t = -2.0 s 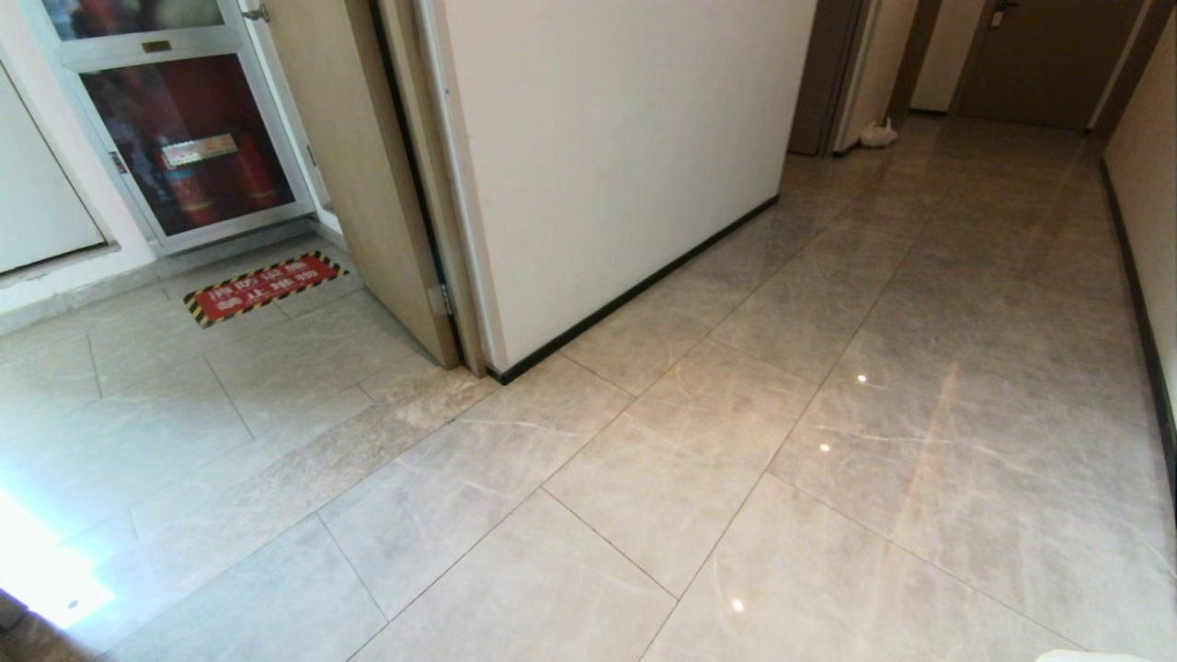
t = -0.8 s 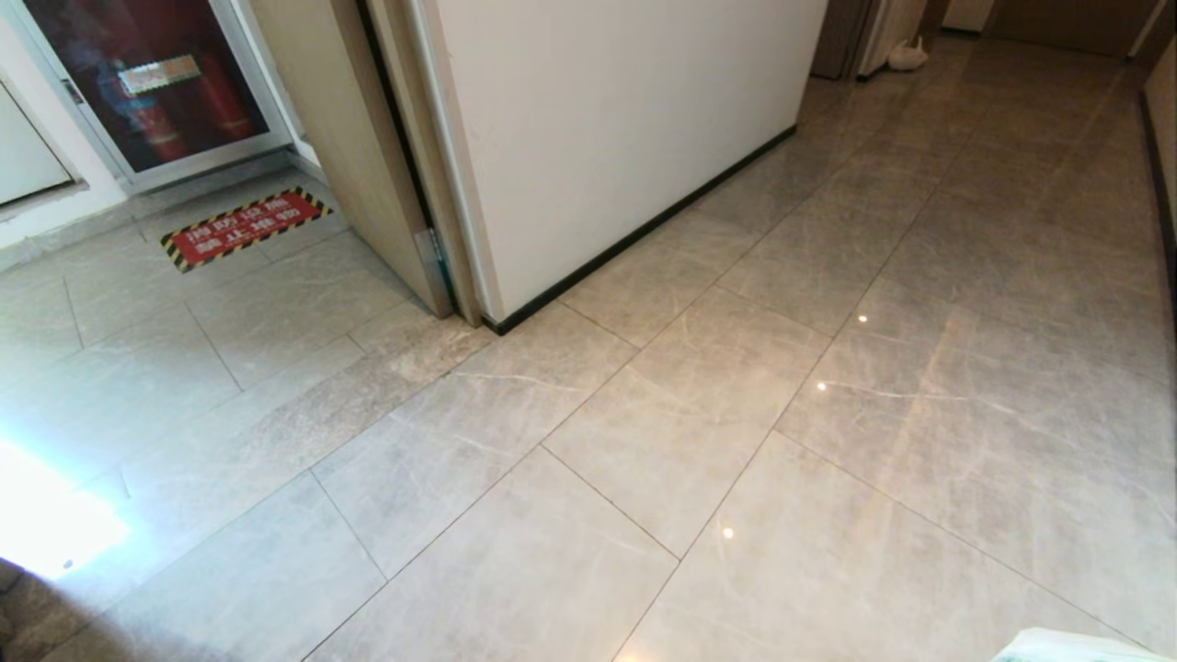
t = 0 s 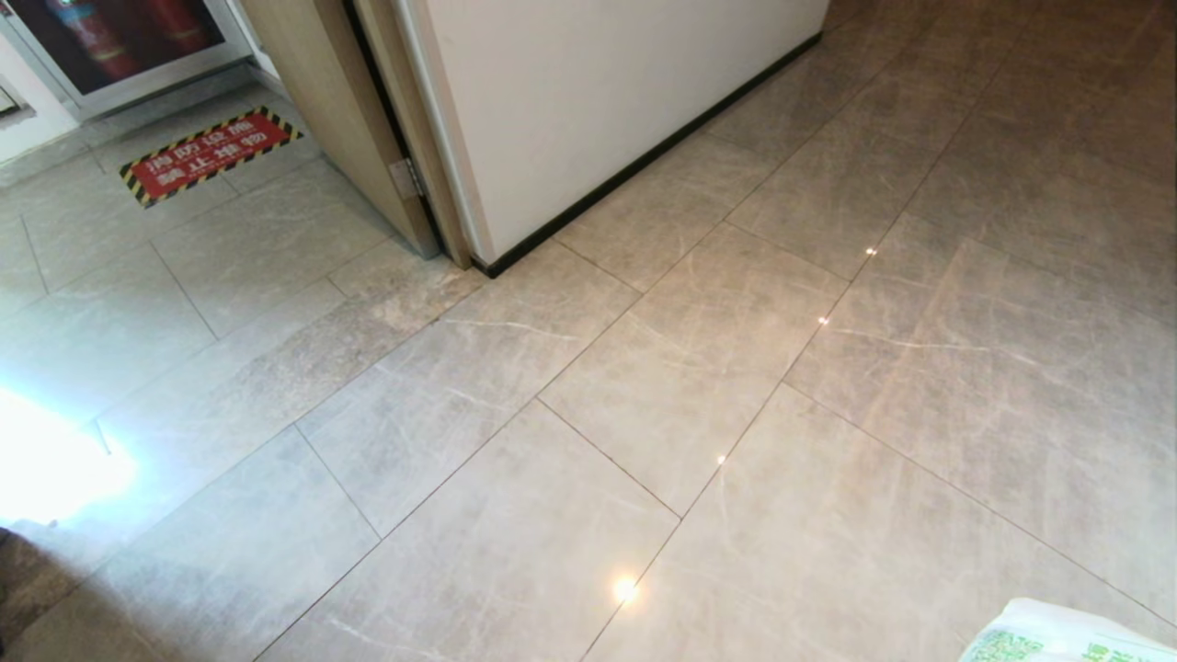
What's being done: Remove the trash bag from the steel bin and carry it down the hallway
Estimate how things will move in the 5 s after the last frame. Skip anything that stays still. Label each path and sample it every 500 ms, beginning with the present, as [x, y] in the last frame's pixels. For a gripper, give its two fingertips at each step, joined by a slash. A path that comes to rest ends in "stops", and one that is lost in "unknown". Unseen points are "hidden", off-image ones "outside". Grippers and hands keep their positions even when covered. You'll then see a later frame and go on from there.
white plastic trash bag with green print: [1059, 640] [1053, 632] [1060, 627] [1059, 612] [1013, 575] [937, 526] [889, 492] [855, 465] [848, 460] [848, 461] [867, 486]
right gripper: outside outside outside outside outside [925, 485]/[929, 498] [905, 470]/[910, 483] [876, 446]/[881, 459] [874, 433]/[880, 459] [880, 423]/[885, 466] [933, 445]/[950, 499]

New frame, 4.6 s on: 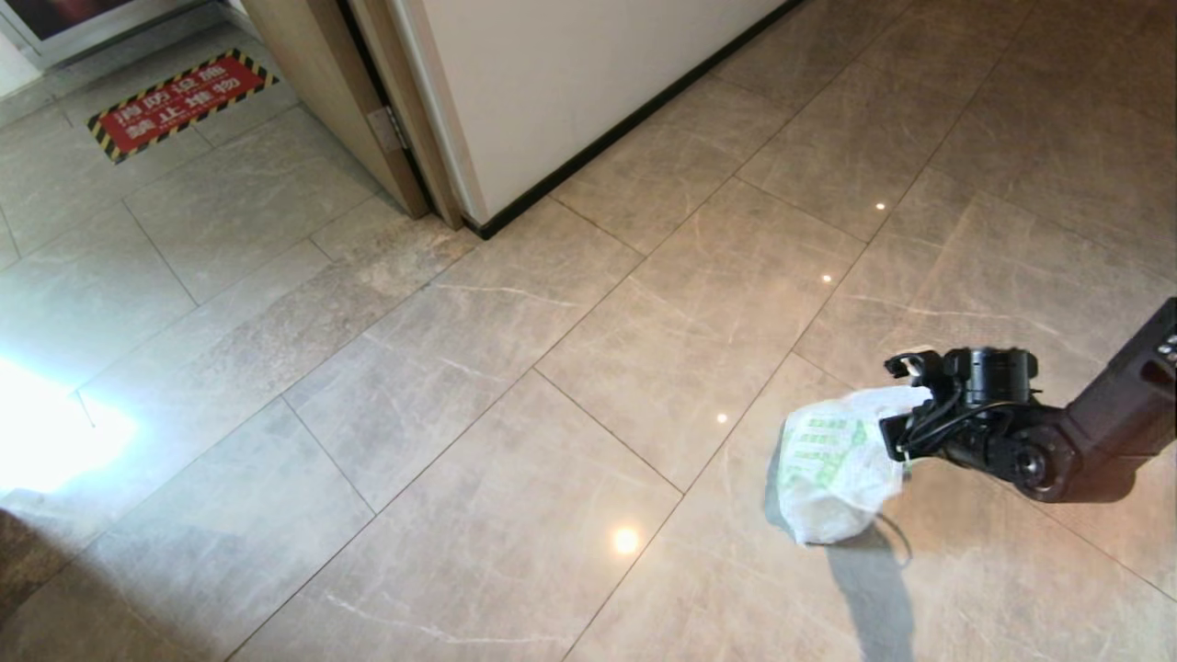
white plastic trash bag with green print: [848, 462] [872, 493] [877, 549] [866, 611] stops
right gripper: [881, 421]/[886, 467] [946, 451]/[966, 507] [1016, 513]/[1049, 580] [1067, 587]/[1109, 660] outside outside outside outside outside outside outside

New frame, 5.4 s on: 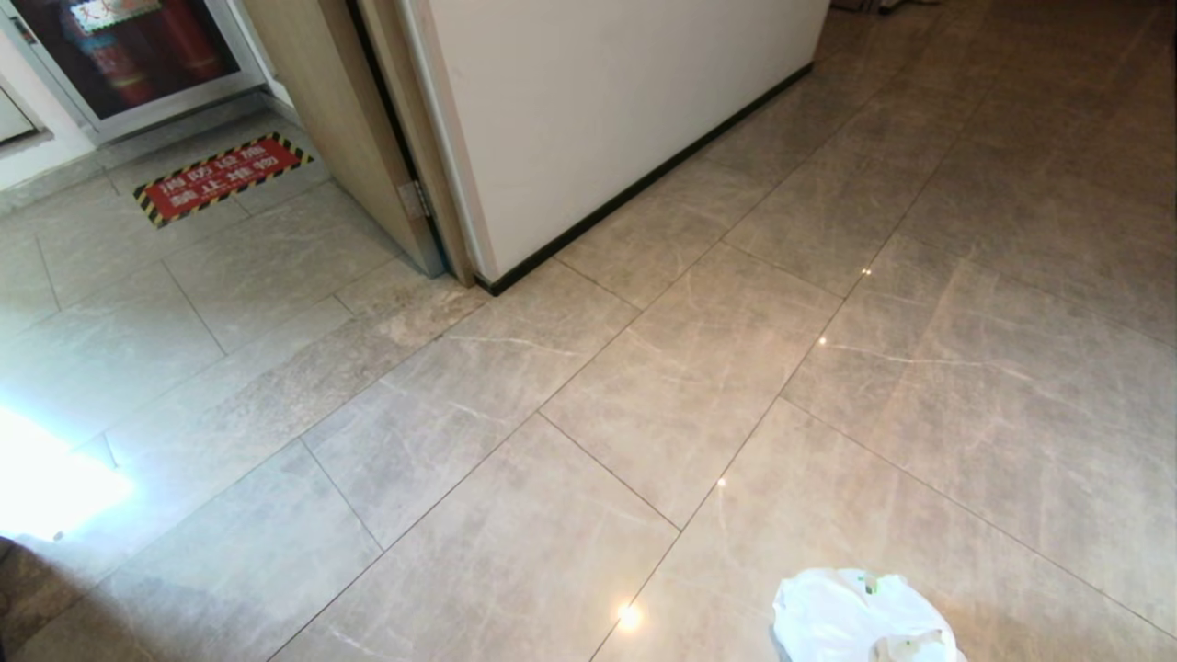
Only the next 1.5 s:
white plastic trash bag with green print: [863, 623] [856, 634] [850, 644] [853, 649]

